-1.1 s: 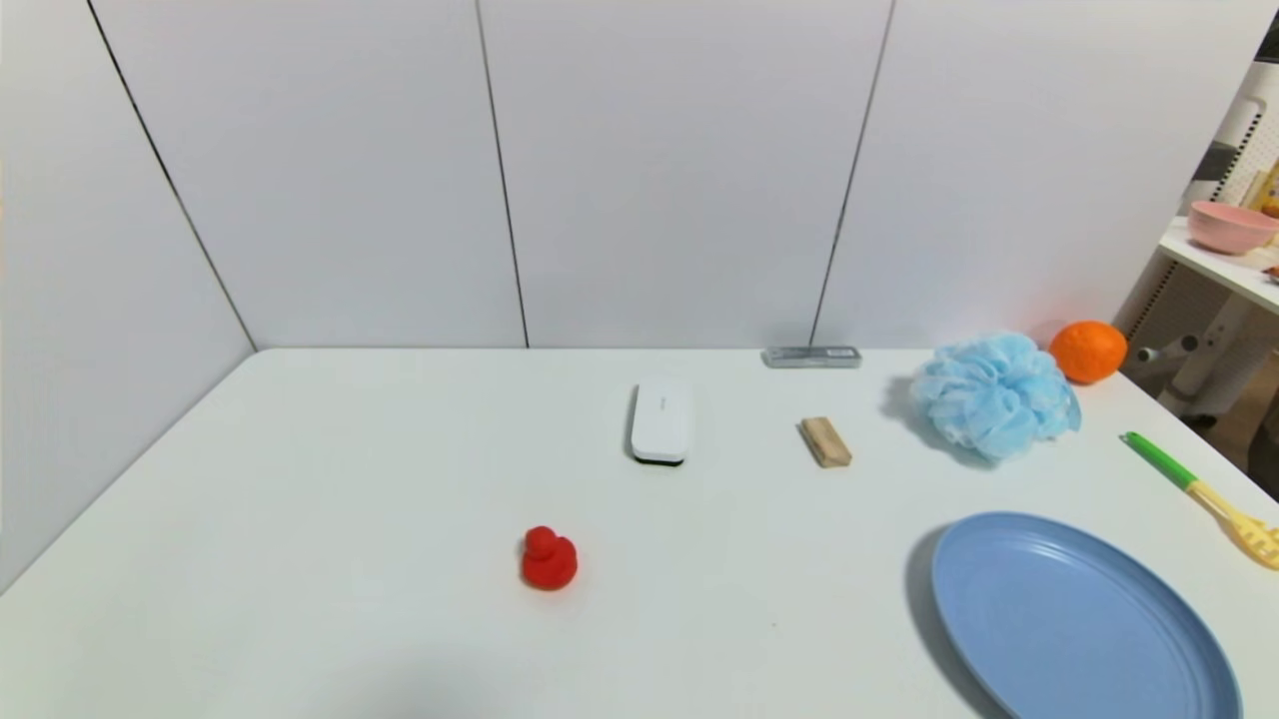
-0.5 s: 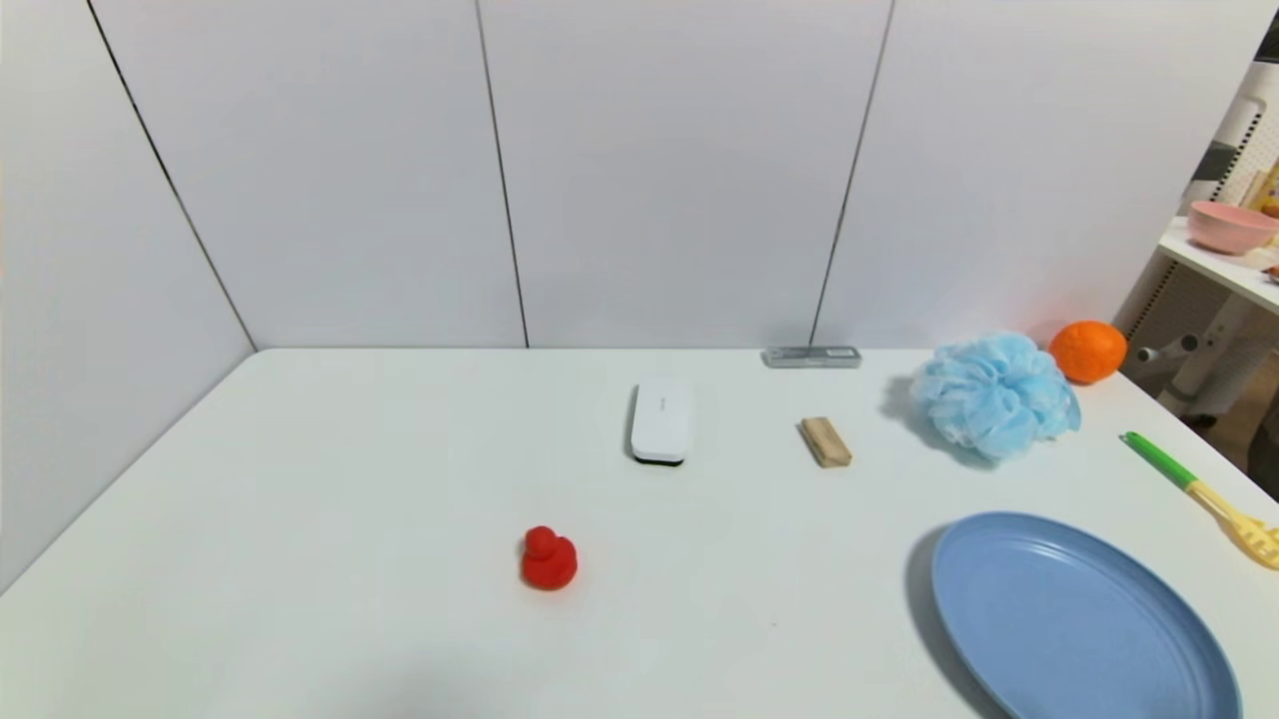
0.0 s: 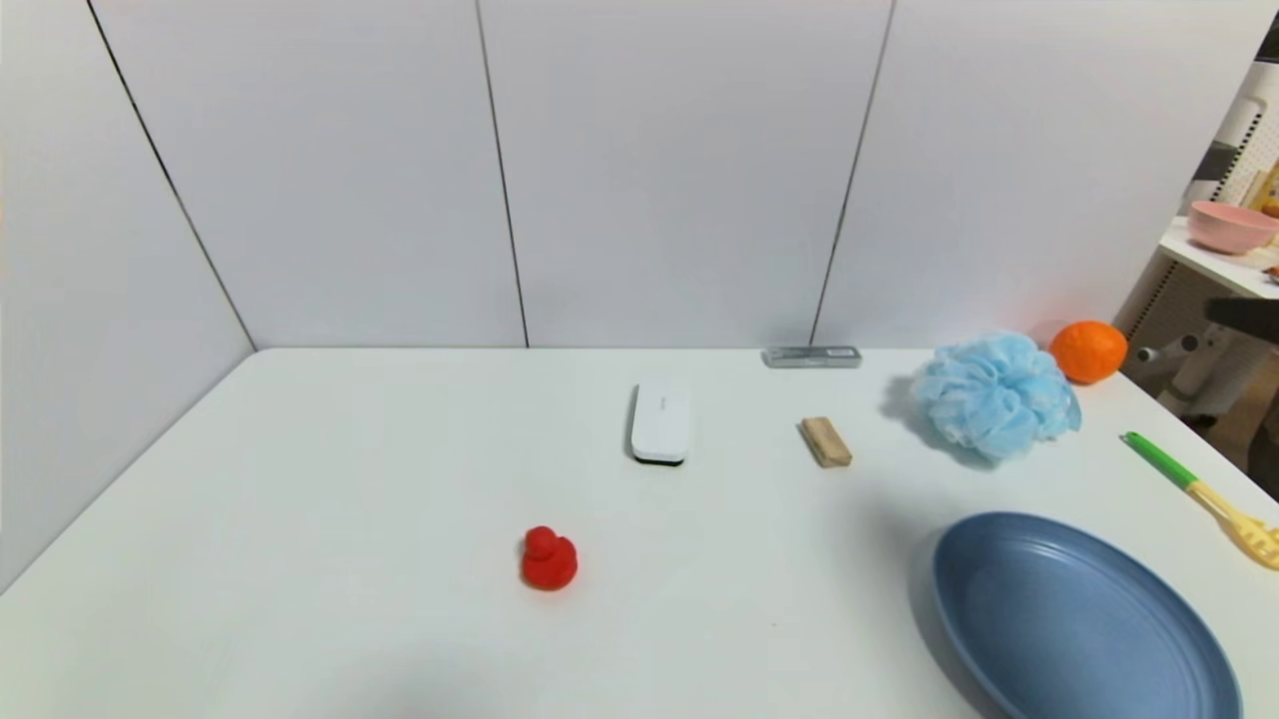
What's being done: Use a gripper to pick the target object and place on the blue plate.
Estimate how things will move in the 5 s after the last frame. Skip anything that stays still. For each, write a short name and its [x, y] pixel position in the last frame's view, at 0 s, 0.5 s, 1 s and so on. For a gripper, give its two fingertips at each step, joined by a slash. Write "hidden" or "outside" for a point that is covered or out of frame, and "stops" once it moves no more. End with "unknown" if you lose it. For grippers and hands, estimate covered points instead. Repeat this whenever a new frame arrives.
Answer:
light blue bath pouf: [995, 395] [1001, 395] [1001, 395] [1001, 395] [1001, 396] [999, 399] [984, 393] [981, 390] [996, 370] [1022, 348] [1092, 417]
black robot gripper: [1205, 310]/[1277, 336] [1023, 280]/[1136, 300] [964, 309]/[1076, 337] [948, 331]/[1059, 359] [945, 350]/[1059, 377] [935, 364]/[1047, 392] [952, 373]/[995, 385] [961, 372]/[980, 379] [980, 352]/[994, 357] [1010, 330]/[1023, 334] [1102, 399]/[1114, 406]

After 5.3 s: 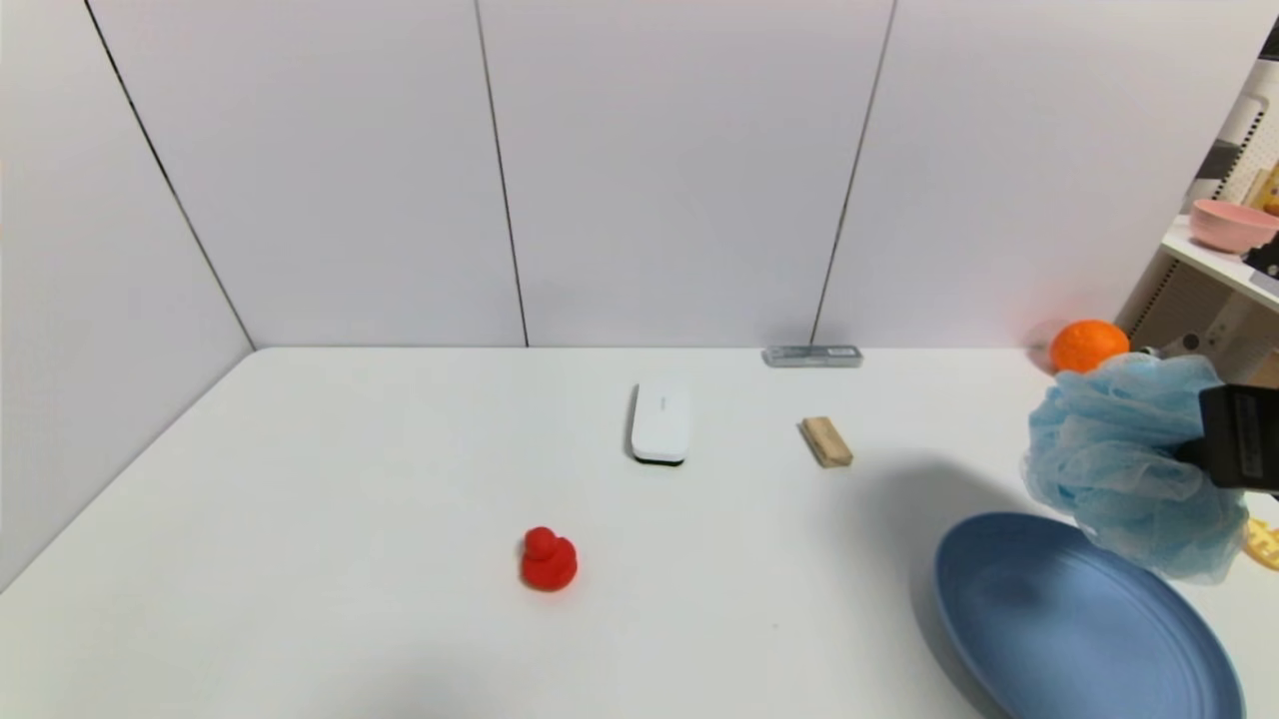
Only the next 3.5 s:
light blue bath pouf: [1139, 463] [1160, 544] [1089, 577] [1068, 576] stops
black robot gripper: [1163, 445]/[1175, 453] [1188, 528]/[1200, 538] [1161, 565]/[1269, 611] [1144, 523]/[1277, 575] [1187, 382]/[1277, 419] outside outside outside

